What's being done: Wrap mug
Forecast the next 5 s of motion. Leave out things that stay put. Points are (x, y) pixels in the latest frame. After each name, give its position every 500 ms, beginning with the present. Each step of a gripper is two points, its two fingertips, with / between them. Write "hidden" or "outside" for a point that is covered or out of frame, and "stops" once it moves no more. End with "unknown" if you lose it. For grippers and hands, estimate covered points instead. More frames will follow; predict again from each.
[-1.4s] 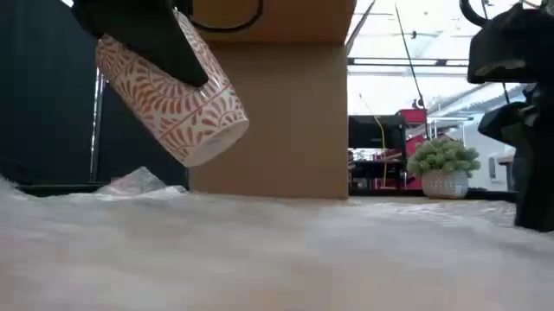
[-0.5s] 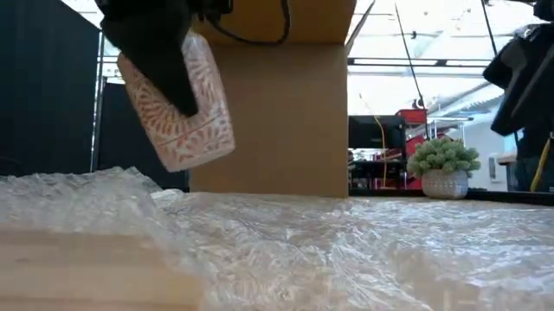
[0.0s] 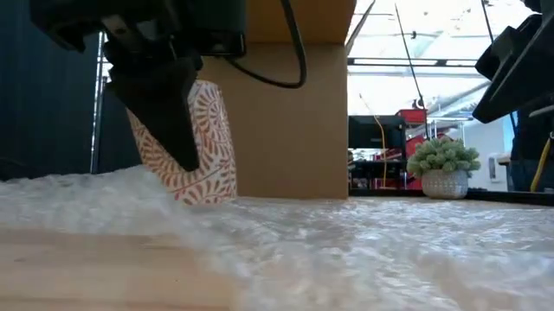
orange patterned mug: (183, 145) (190, 147) (196, 148) (202, 149) (202, 149) (202, 150) (204, 151) (210, 151) (239, 149) (268, 146) (286, 145)
clear bubble wrap sheet: (312, 237) (312, 238) (313, 239) (313, 240) (313, 240) (313, 241) (312, 242) (310, 240) (300, 241) (291, 242) (286, 242)
left gripper: (194, 170)/(185, 168) (184, 138)/(179, 123) (173, 106)/(174, 79) (163, 74)/(168, 35) (114, 66)/(128, 21) (81, 105)/(95, 60) (58, 178)/(30, 183) (59, 204)/(20, 211) (66, 196)/(35, 202) (73, 188)/(50, 192) (87, 175)/(69, 177)
right gripper: (474, 116)/(483, 122) (476, 117)/(487, 124) (478, 117)/(491, 126) (480, 118)/(495, 128) (479, 190)/(524, 195) (493, 225)/(543, 237) (508, 232)/(538, 233) (506, 230)/(535, 232) outside outside outside

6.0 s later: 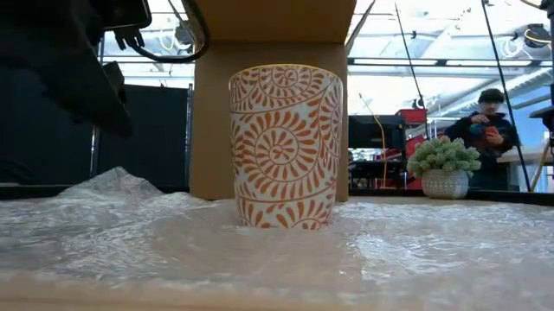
orange patterned mug: (286, 145) (286, 145) (286, 146) (286, 146) (306, 147) (333, 147) stops
clear bubble wrap sheet: (286, 242) (286, 241) (308, 225) (333, 206) (331, 204) (333, 199) (336, 194) stops
left gripper: (130, 136)/(121, 134) (160, 128)/(151, 127) (178, 139)/(171, 142) (197, 153)/(192, 160) (249, 147)/(241, 171) (287, 153)/(277, 181) (251, 51)/(252, 85) (268, 56)/(267, 88) (286, 62)/(283, 92) (291, 67)/(289, 95) (288, 70)/(288, 97)
right gripper: outside outside outside (400, 65)/(414, 92) (336, 13)/(348, 30) (299, 30)/(312, 45) (316, 54)/(329, 65) (321, 59)/(334, 69) (325, 65)/(340, 74) (336, 67)/(350, 75) (342, 71)/(355, 81)

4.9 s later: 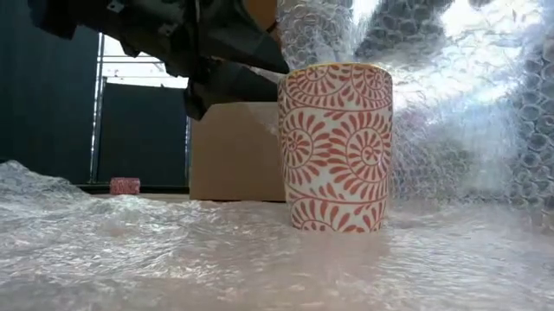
clear bubble wrap sheet: (338, 194) (322, 197) (325, 196) (327, 195) (329, 195) (327, 195) (327, 195) (327, 195) (326, 193) (326, 190) (329, 188)
left gripper: (288, 70)/(289, 97) (286, 72)/(283, 97) (289, 74)/(286, 100) (292, 77)/(290, 104) (294, 80)/(293, 106) (295, 80)/(293, 106) (295, 81)/(294, 106) (296, 81)/(294, 106) (297, 81)/(295, 106) (298, 81)/(296, 106) (291, 53)/(288, 79)
right gripper: (348, 67)/(362, 73) (320, 88)/(330, 109) (324, 73)/(335, 89) (328, 57)/(340, 70) (338, 39)/(350, 48) (372, 26)/(380, 32) (408, 73)/(416, 85) (431, 98)/(450, 107) (390, 70)/(435, 88) (360, 60)/(403, 74) (343, 56)/(391, 67)

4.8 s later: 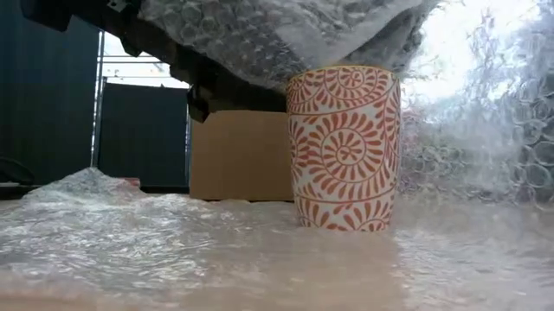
orange patterned mug: (344, 147) (336, 131) (329, 133) (323, 136) (336, 141) (353, 145) (354, 144) (355, 144) (356, 139) (402, 163) (415, 168)
clear bubble wrap sheet: (326, 187) (333, 190) (334, 191) (335, 192) (336, 192) (336, 192) (336, 192) (336, 192) (329, 189) (304, 168) (296, 161)
left gripper: (298, 81)/(296, 106) (281, 10)/(277, 39) (261, 50)/(258, 81) (241, 90)/(238, 123) (273, 148)/(263, 175) (263, 168)/(254, 194) (280, 31)/(272, 53) (306, 48)/(296, 74) (309, 66)/(299, 91) (323, 90)/(308, 109) (328, 94)/(310, 111)
right gripper: (339, 67)/(391, 76) (348, 41)/(390, 54) (350, 43)/(389, 60) (352, 44)/(388, 67) (349, 54)/(384, 71) (345, 60)/(381, 72) (345, 59)/(381, 71) (345, 59)/(381, 71) (363, 43)/(398, 43) (369, 60)/(389, 54) (423, 63)/(450, 99)

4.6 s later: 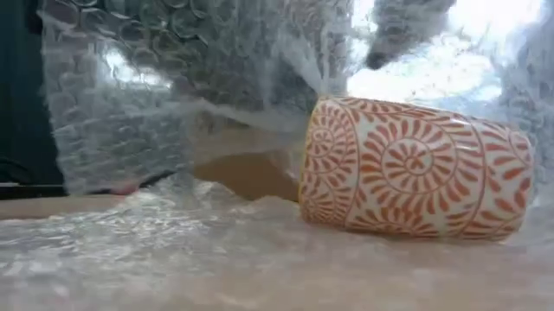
orange patterned mug: (414, 169) (415, 167) (404, 138) (407, 135) (409, 137) (407, 137) (415, 137) stops
clear bubble wrap sheet: (299, 162) (295, 161) (315, 179) (331, 191) (335, 194) (337, 195) (341, 196) stops
left gripper: (327, 96)/(310, 113) (329, 93)/(310, 111) (329, 43)/(315, 77) (357, 34)/(337, 73) (364, 36)/(342, 74) (364, 37)/(342, 75) (364, 36)/(345, 73) (287, 28)/(275, 60) (357, 56)/(342, 84) (362, 64)/(349, 92) (363, 67)/(350, 96)
right gripper: (370, 66)/(385, 59) (437, 63)/(467, 109) (431, 32)/(464, 69) (430, 36)/(471, 67) (453, 27)/(483, 29) (420, 41)/(450, 42) (400, 65)/(433, 69) (400, 65)/(433, 69) (398, 65)/(431, 69) (392, 36)/(420, 38) (373, 38)/(403, 41)

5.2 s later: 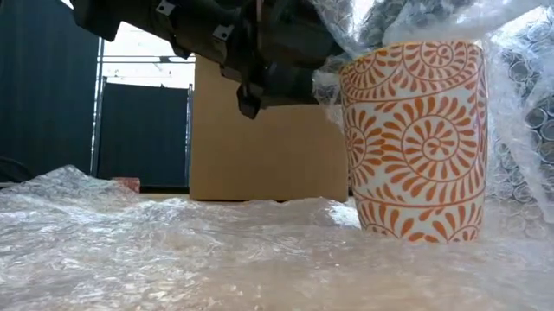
left gripper: (363, 67)/(350, 96) (367, 67)/(353, 96) (367, 67)/(353, 96) (368, 66)/(354, 96) (372, 64)/(356, 97) stops
right gripper: (362, 48)/(394, 52) (385, 52)/(415, 56) (386, 22)/(413, 27) (390, 33)/(412, 38) (399, 70)/(421, 73) (403, 75)/(426, 79) (393, 45)/(420, 55) (393, 33)/(422, 45) (415, 73)/(437, 75) (393, 50)/(413, 54) (443, 41)/(463, 45)

